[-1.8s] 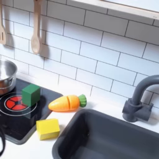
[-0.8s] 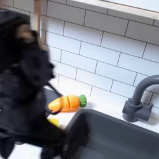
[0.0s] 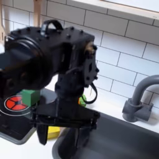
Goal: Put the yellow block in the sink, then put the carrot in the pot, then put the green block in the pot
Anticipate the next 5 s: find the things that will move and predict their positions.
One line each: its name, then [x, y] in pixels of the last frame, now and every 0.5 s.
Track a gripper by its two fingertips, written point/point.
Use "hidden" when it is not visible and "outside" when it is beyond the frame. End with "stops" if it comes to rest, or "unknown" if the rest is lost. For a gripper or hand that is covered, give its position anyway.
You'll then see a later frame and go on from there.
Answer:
gripper: [47, 138]/[75, 139] [38, 130]/[64, 129] [40, 133]/[65, 132] [43, 131]/[66, 130] [43, 130]/[66, 129] [39, 128]/[62, 127] [36, 126]/[59, 125] [35, 126]/[58, 125] [36, 125]/[59, 123] [37, 126]/[59, 123] [35, 129]/[57, 127]

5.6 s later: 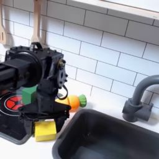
yellow block: [45, 131] [45, 131] [45, 131] [51, 130] [69, 129] [86, 130] [87, 147] [86, 154] [87, 158] stops
gripper: [31, 130]/[53, 128] [32, 132]/[54, 129] [33, 133]/[55, 131] [38, 129]/[56, 127] [59, 117]/[77, 116] [76, 130]/[94, 131] [77, 146]/[95, 147] [77, 154]/[95, 155] [74, 153]/[96, 155] [61, 131]/[83, 132] [39, 109]/[60, 113]

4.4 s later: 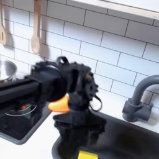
gripper: [65, 136]/[87, 138] [41, 113]/[63, 116] [36, 102]/[54, 109] [36, 102]/[54, 109] [42, 97]/[53, 108] [51, 96]/[60, 108] [50, 90]/[60, 102] [51, 94]/[61, 105] [54, 99]/[64, 110] [58, 98]/[68, 109] [62, 98]/[71, 109]

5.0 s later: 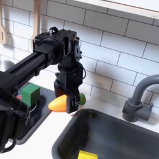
orange toy carrot: [67, 102] [67, 105] [62, 99] [38, 86] [9, 79] [3, 70] hidden hidden hidden hidden hidden
gripper: [62, 98]/[71, 109] [63, 102]/[70, 110] [62, 98]/[70, 106] [34, 84]/[45, 90] [6, 79]/[21, 80] outside/[14, 68] outside/[4, 61] outside outside outside outside

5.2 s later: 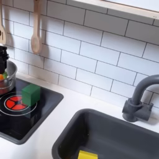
gripper: outside/[1, 67] outside/[6, 59] [1, 65]/[18, 68] [11, 74]/[28, 78] [19, 81]/[35, 85] [19, 89]/[34, 94] [22, 96]/[36, 102] [25, 94]/[39, 101] [26, 96]/[40, 104] [27, 96]/[40, 103] [29, 99]/[37, 103]

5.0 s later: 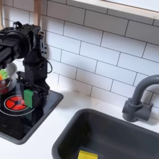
green block: [33, 96] [35, 95] [29, 79] [11, 69] [5, 66] [2, 70] [0, 69] hidden [0, 74] [1, 76] [2, 77]
gripper: [29, 99]/[37, 103] [33, 97]/[40, 101] [29, 80]/[37, 83] [7, 69]/[15, 72] [2, 70]/[10, 71] outside/[6, 73] outside/[4, 72] outside/[2, 73] outside/[6, 73] outside/[7, 72] outside/[15, 74]

